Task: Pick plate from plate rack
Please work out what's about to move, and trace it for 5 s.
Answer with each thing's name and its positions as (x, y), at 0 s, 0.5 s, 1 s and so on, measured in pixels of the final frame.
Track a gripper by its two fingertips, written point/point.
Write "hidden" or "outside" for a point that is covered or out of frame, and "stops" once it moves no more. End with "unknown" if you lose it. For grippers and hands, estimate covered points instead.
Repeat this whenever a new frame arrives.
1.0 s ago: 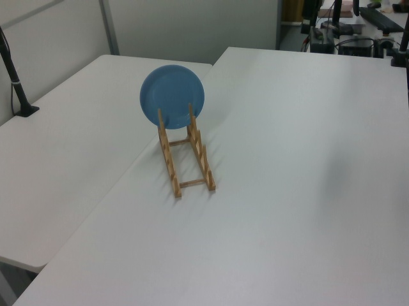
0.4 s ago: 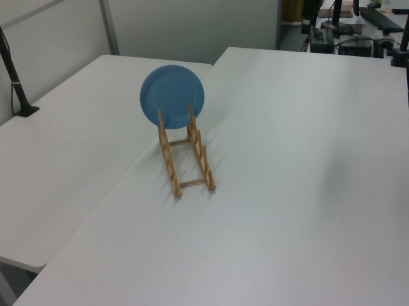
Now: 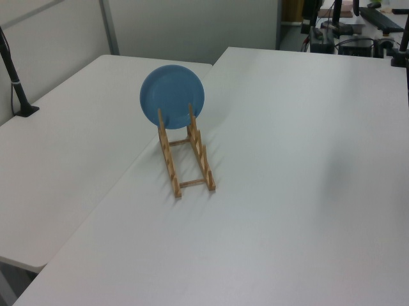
blue plate: (172, 97) (172, 97) (172, 97) (172, 97) (172, 97) (172, 97) (172, 97) (171, 97) (168, 94) (168, 79) (194, 57)
gripper: (311, 26)/(304, 34) (310, 26)/(305, 34) (292, 25)/(292, 36) (251, 29)/(242, 41) (216, 57)/(199, 62) (203, 64)/(187, 69) (193, 67)/(187, 68) (191, 72)/(187, 75) (191, 81)/(189, 82) (189, 67)/(188, 68) (214, 46)/(212, 47)

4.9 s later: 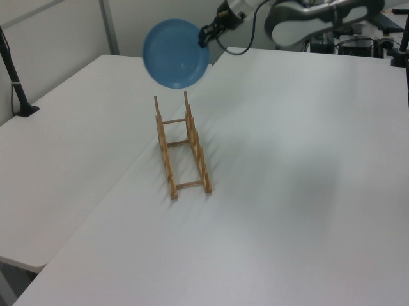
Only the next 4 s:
blue plate: (176, 54) (245, 69) (296, 92) (309, 123) (308, 139) (307, 145) stops
gripper: (203, 45)/(202, 45) (254, 52)/(253, 53) (304, 68)/(305, 68) (311, 109)/(311, 109) (311, 123)/(311, 123) (307, 116)/(306, 120) (300, 69)/(294, 73) (321, 27)/(308, 29) (327, 20)/(314, 28)

